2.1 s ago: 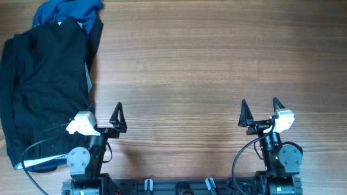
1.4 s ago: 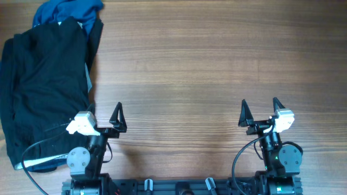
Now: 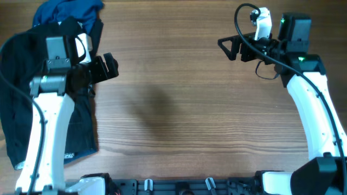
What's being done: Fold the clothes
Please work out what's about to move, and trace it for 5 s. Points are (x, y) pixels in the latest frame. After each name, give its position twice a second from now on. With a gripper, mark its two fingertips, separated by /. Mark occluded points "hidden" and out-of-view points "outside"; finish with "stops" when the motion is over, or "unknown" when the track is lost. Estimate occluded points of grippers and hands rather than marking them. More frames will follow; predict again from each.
black shorts: (48, 91) (48, 90) (49, 88) (100, 68) (151, 62) (165, 64) (167, 64) (172, 63) (183, 58) (199, 56) (216, 56)
robot's left gripper: (90, 72)/(116, 64) (16, 130)/(28, 102) (27, 119)/(27, 118) (120, 11)/(120, 11) (229, 39)/(230, 39) (166, 51)/(192, 49) (100, 70)/(119, 49) (128, 71)/(147, 62) (193, 117)/(212, 128) (200, 113)/(201, 113) (141, 36)/(141, 36)
robot's right gripper: (220, 42)/(240, 38) (215, 44)/(235, 41) (216, 44)/(237, 41) (262, 8)/(284, 8) (301, 13)/(324, 19) (281, 38)/(302, 47) (197, 66)/(212, 73) (251, 54)/(251, 54) (260, 50)/(260, 50) (264, 48)/(264, 48) (289, 33)/(289, 33)

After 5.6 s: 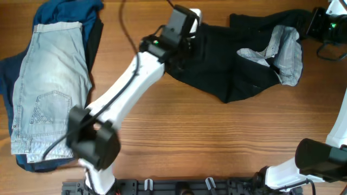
black shorts: (235, 55) (234, 55) (231, 49) (221, 31) (219, 48) (215, 70) (209, 76) (207, 71) (206, 65) (205, 60) (205, 60)
robot's left gripper: (190, 42)/(211, 44) (234, 57)/(253, 64) (244, 61)/(244, 62) (182, 1)/(182, 1) (130, 18)/(130, 18) (138, 24)/(139, 24) (105, 49)/(106, 49) (146, 12)/(146, 12) (154, 6)/(161, 5) (143, 31)/(167, 30) (120, 32)/(144, 30)
robot's right gripper: (299, 23)/(299, 23) (299, 23)/(299, 23) (299, 24)/(299, 24) (300, 25)/(300, 25) (324, 31)/(325, 31) (309, 33)/(309, 33) (308, 63)/(308, 63) (256, 14)/(257, 14) outside (216, 10)/(234, 12) (211, 27)/(221, 20)

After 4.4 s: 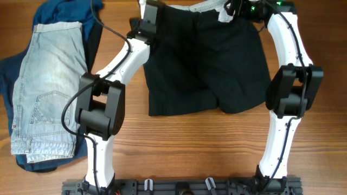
black shorts: (205, 61) (205, 60) (204, 60) (204, 59) (204, 58) (204, 57) (204, 57) (213, 61) (222, 64) (228, 66) (222, 68)
robot's left gripper: (140, 18)/(165, 15) (125, 32)/(149, 31) (117, 33)/(141, 30) (117, 33)/(141, 30) (117, 33)/(141, 30) (114, 36)/(139, 34) (121, 53)/(147, 48) (118, 59)/(143, 55) (127, 20)/(151, 21) (151, 31)/(168, 33) (159, 41)/(159, 41)
robot's right gripper: (225, 6)/(245, 11) (213, 22)/(225, 15) (214, 6)/(214, 6) (208, 27)/(216, 22) outside (211, 15)/(234, 10) (235, 51)/(254, 57) (234, 72)/(242, 75) (266, 54)/(284, 66) (269, 31)/(293, 40) (267, 36)/(289, 45)

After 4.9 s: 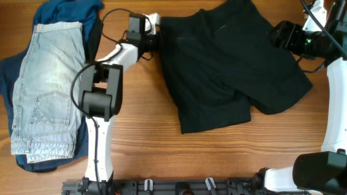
black shorts: (229, 67) (195, 75) (183, 79) (179, 80) (188, 72) (194, 69) (197, 68) (213, 64) (220, 63) (220, 63) (200, 67)
robot's left gripper: (170, 39)/(170, 39) (131, 58)/(131, 58) (116, 60)/(126, 54) (95, 34)/(119, 19) (96, 34)/(120, 18) (102, 36)/(127, 25) (98, 35)/(124, 25) (98, 35)/(124, 25) (115, 67)/(138, 64) (150, 89)/(150, 89) (126, 83)/(126, 83)
robot's right gripper: (268, 34)/(290, 42) (248, 76)/(266, 88) (243, 93)/(252, 100) (242, 93)/(243, 93) (258, 57)/(258, 57) (259, 41)/(276, 57) (237, 95)/(246, 103) (266, 73)/(266, 73) (261, 54)/(283, 63) (260, 55)/(282, 63) (251, 68)/(272, 79)

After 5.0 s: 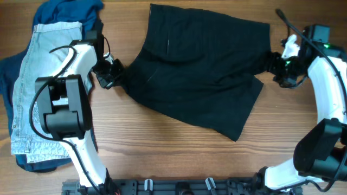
black shorts: (200, 67) (200, 66) (200, 66) (200, 66) (199, 67) (198, 68) (196, 63) (197, 50) (202, 43) (205, 43) (205, 43)
robot's left gripper: (126, 83)/(126, 83) (126, 79)/(126, 79) (128, 77)/(128, 77) (127, 76)/(128, 76) (127, 76)/(128, 76) (123, 78)/(123, 78) (123, 81)/(123, 81) (137, 23)/(137, 23) (139, 3)/(141, 3) (134, 4)/(138, 4) (125, 27)/(142, 26)
robot's right gripper: (251, 68)/(272, 79) (207, 129)/(225, 135) (213, 131)/(227, 141) (225, 127)/(229, 143) (228, 125)/(229, 127) (242, 119)/(242, 120) (254, 94)/(255, 94) (260, 43)/(260, 43) (265, 28)/(265, 28) (256, 10)/(272, 23) (247, 8)/(270, 17)

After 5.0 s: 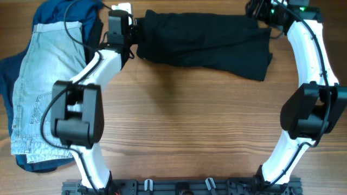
black shorts: (205, 43) (206, 43) (200, 48) (195, 51) (194, 50) (195, 48) (195, 45) (195, 44) (193, 48) (176, 56) (161, 58)
robot's left gripper: (125, 27)/(142, 26) (133, 42)/(149, 44) (136, 70)/(137, 70) (121, 83)/(133, 79) (110, 62)/(133, 53) (110, 61)/(132, 52) (110, 59)/(134, 50) (121, 61)/(139, 52) (150, 63)/(150, 63) (125, 71)/(125, 71) (105, 68)/(105, 68)
robot's right gripper: (247, 8)/(270, 17) (235, 25)/(258, 32) (235, 30)/(258, 36) (225, 27)/(241, 35) (226, 37)/(234, 43) (230, 20)/(230, 20) (226, 15)/(247, 23) (223, 25)/(247, 31) (223, 27)/(246, 33) (231, 22)/(231, 22) (213, 33)/(213, 33)

